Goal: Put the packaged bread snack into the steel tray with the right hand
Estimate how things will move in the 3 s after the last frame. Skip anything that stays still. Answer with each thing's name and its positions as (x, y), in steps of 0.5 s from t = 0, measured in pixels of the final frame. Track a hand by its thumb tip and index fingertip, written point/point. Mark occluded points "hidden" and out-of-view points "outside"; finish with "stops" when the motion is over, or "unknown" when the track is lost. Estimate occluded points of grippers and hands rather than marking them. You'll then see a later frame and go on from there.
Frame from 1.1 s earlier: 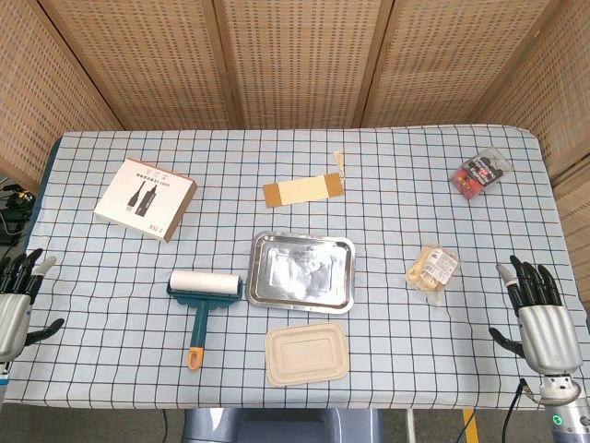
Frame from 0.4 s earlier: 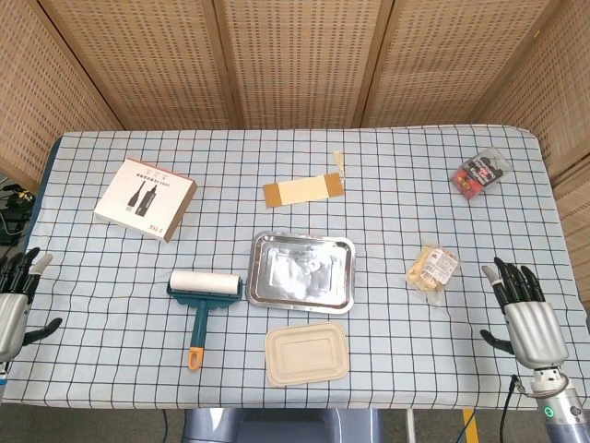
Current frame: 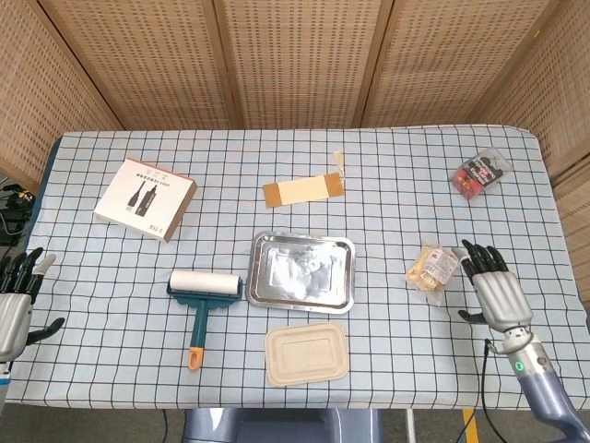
packaged bread snack: (432, 270) (432, 270) (428, 272) (408, 274) (358, 272) (306, 275) (295, 275)
right hand: (459, 312)/(454, 249) (439, 299)/(432, 240) (424, 291)/(422, 244) (401, 282)/(405, 254) (353, 282)/(353, 254) (311, 283)/(300, 247) (336, 277)/(317, 227)

